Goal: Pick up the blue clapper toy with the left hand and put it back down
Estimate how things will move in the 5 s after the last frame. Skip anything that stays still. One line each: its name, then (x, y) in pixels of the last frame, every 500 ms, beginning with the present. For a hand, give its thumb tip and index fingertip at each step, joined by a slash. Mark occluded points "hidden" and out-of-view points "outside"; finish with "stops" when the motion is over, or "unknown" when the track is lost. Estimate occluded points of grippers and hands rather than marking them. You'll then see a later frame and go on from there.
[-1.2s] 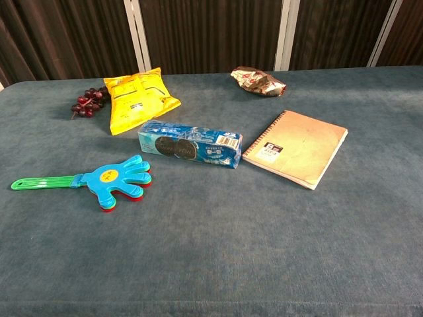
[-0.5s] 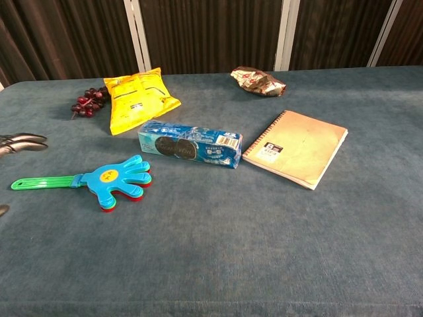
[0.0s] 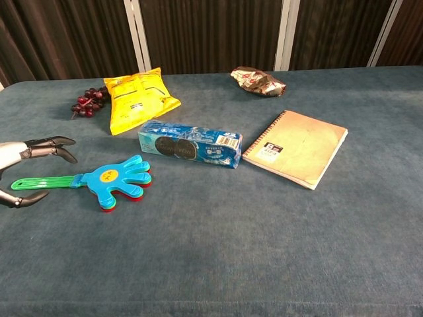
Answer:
blue hand-shaped clapper toy: (94, 181) (94, 181) (94, 181) (96, 180) (101, 172) (101, 153) (53, 78) (57, 92) (64, 89) hidden (87, 136)
left robot hand: (48, 192)/(77, 162) (65, 190)/(89, 167) (69, 190)/(85, 172) (72, 187)/(85, 173) (75, 179)/(88, 164) (73, 163)/(86, 147) (35, 107)/(48, 90) (35, 116)/(49, 99) (34, 111)/(47, 94) outside (56, 146)/(71, 130)

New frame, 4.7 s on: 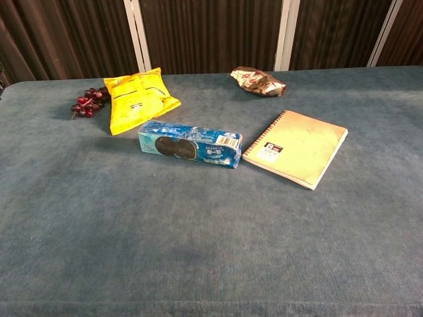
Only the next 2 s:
blue hand-shaped clapper toy: hidden (87, 136) (113, 175) (116, 182) (116, 182)
left robot hand: outside (56, 146)/(71, 130) (84, 179)/(99, 166) (83, 180)/(104, 135) (36, 166)/(61, 106)

